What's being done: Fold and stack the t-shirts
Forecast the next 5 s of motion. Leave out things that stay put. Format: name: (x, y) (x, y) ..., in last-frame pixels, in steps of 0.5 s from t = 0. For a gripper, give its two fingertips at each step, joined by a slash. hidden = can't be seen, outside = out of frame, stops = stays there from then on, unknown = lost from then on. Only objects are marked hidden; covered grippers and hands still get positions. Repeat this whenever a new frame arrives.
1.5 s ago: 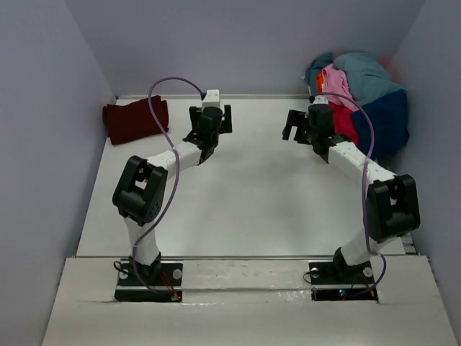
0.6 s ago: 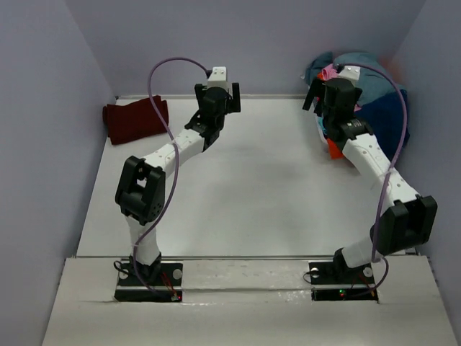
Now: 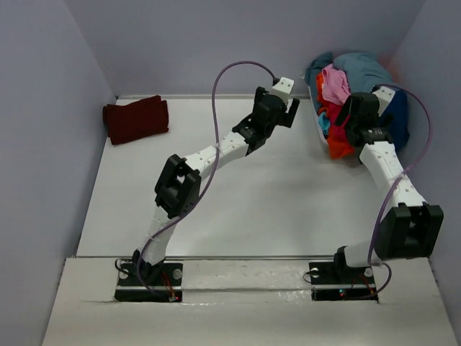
navy blue t-shirt: (381, 125) (381, 125) (381, 125) (381, 125) (381, 125) (381, 125) (380, 125) (355, 125) (293, 129) (260, 139) (246, 152)
robot's left gripper: (265, 101)/(288, 109) (266, 102)/(289, 109) (263, 112)/(285, 120) (265, 103)/(287, 111) (264, 102)/(287, 111) (264, 102)/(286, 111) (263, 102)/(286, 111) (257, 103)/(279, 111) (230, 102)/(253, 107) (191, 84)/(217, 81) (192, 90)/(217, 88)
robot's right gripper: (348, 119)/(372, 131) (353, 123)/(377, 136) (362, 123)/(383, 137) (359, 105)/(380, 119) (358, 111)/(375, 122) (369, 118)/(369, 118) (368, 118)/(368, 118) (344, 98)/(344, 98) (292, 93)/(292, 93) (248, 116)/(248, 116) (239, 121)/(244, 121)

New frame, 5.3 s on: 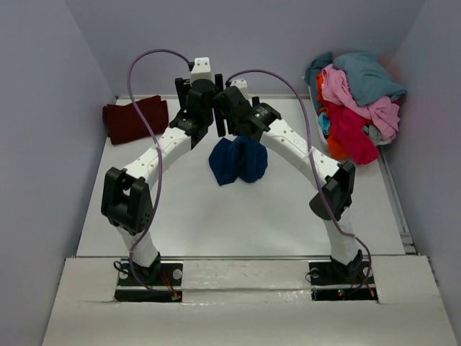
navy blue t-shirt: (238, 160) (238, 160) (238, 160) (238, 160) (239, 161) (244, 133) (235, 148) (234, 168) (240, 168) stops
robot's left gripper: (190, 91)/(214, 89) (193, 94)/(217, 92) (186, 105)/(208, 100) (178, 104)/(198, 96) (179, 103)/(199, 95) (178, 98)/(199, 89) (170, 91)/(192, 81) (170, 95)/(192, 85) (179, 100)/(201, 91) (191, 126)/(213, 118) (200, 142)/(221, 133)
robot's right gripper: (227, 126)/(252, 122) (248, 124)/(272, 124) (246, 136)/(267, 136) (239, 146)/(258, 146) (248, 155)/(249, 155) (245, 100)/(246, 100) (229, 129)/(230, 129) (245, 142)/(247, 142) (241, 141)/(264, 138) (264, 147)/(287, 148) (259, 148)/(282, 150)

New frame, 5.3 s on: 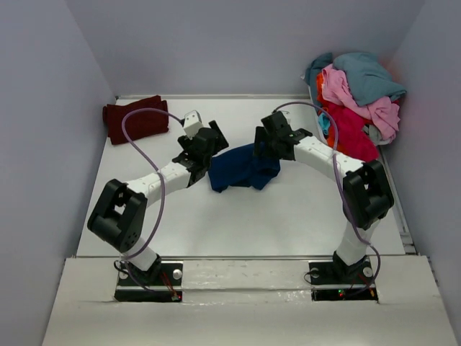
navy blue t-shirt: (243, 167) (243, 167) (243, 167) (243, 167) (243, 167) (243, 167) (243, 167) (243, 163) (244, 151) (240, 148) (230, 134)
robot's left gripper: (200, 145)/(220, 136) (208, 157)/(227, 148) (213, 165)/(232, 157) (213, 169)/(230, 161) (211, 174)/(228, 167) (213, 163)/(231, 155) (212, 162)/(227, 155) (213, 162)/(227, 155) (210, 160)/(227, 151) (201, 155)/(217, 145) (174, 123)/(189, 109)
robot's right gripper: (258, 153)/(280, 155) (257, 156)/(278, 158) (256, 158)/(277, 160) (256, 160)/(277, 162) (257, 162)/(277, 164) (253, 153)/(274, 155) (254, 156)/(273, 158) (260, 151)/(261, 151) (252, 132)/(253, 132) (235, 136)/(236, 136) (234, 96)/(235, 96)

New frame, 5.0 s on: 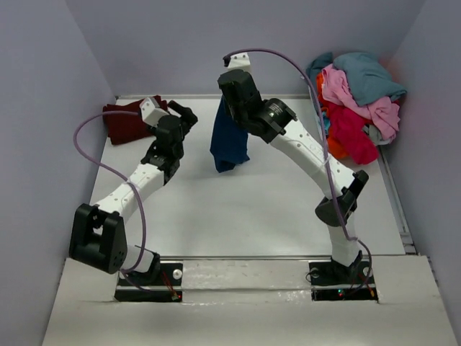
navy blue t-shirt: (230, 134) (223, 133) (208, 136) (230, 148) (242, 169) (247, 163) stops
robot's left gripper: (174, 123)/(189, 109) (155, 112)/(169, 96) (157, 111)/(168, 97) (156, 111)/(168, 97) (174, 122)/(186, 110) (203, 145)/(219, 135) (215, 173)/(232, 166) (217, 185)/(235, 179) (222, 185)/(239, 178) (236, 178)/(241, 177) (228, 175)/(228, 175)
robot's right gripper: (234, 96)/(235, 96) (230, 92)/(231, 92) (219, 82)/(220, 82) (238, 105)/(239, 104) (248, 137)/(249, 137) (266, 130)/(267, 130) (265, 132)/(266, 132) (266, 132)/(267, 132) stops

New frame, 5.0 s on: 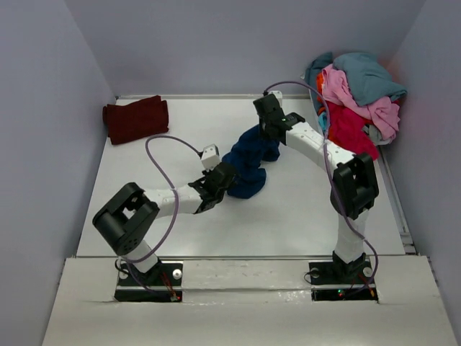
navy blue t-shirt: (249, 162) (254, 131) (245, 143) (248, 167) (249, 173) stops
robot's left gripper: (228, 174)/(228, 174) (208, 146)/(208, 146) (190, 133)/(190, 133) (176, 145)/(191, 132) (188, 161)/(203, 150) (194, 166)/(208, 155) (194, 175)/(207, 166) (198, 180)/(213, 171) (199, 193)/(214, 184) (204, 192)/(218, 184) (208, 191)/(217, 185)
robot's right gripper: (269, 132)/(270, 132) (293, 109)/(294, 109) (301, 132)/(302, 132) (287, 140)/(313, 143) (279, 150)/(303, 152) (274, 157)/(297, 158) (276, 161)/(299, 163) (286, 153)/(310, 157) (289, 181)/(312, 186) (288, 196)/(310, 202) (293, 194)/(295, 195)

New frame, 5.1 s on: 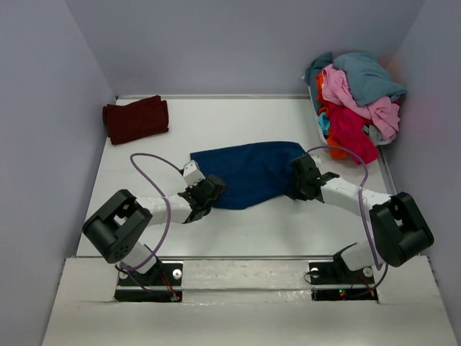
navy blue t-shirt: (249, 173) (249, 169) (241, 176) (239, 183) (242, 187) (240, 188) (237, 175) (235, 161) stops
robot's left gripper: (210, 191)/(212, 190) (204, 176)/(204, 176) (171, 156)/(171, 156) (137, 161)/(137, 161) (147, 156)/(147, 156) (163, 158)/(163, 158) (164, 143)/(164, 143) (172, 118)/(173, 117) (162, 126)/(177, 110) (173, 154)/(188, 139) (173, 175)/(189, 159)
robot's right gripper: (294, 194)/(294, 194) (298, 174)/(298, 174) (327, 160)/(327, 160) (351, 162)/(352, 162) (326, 160)/(327, 160) (303, 158)/(304, 158) (303, 146)/(303, 146) (299, 124)/(300, 124) (290, 122)/(312, 127) (295, 160)/(313, 164) (283, 184)/(298, 185)

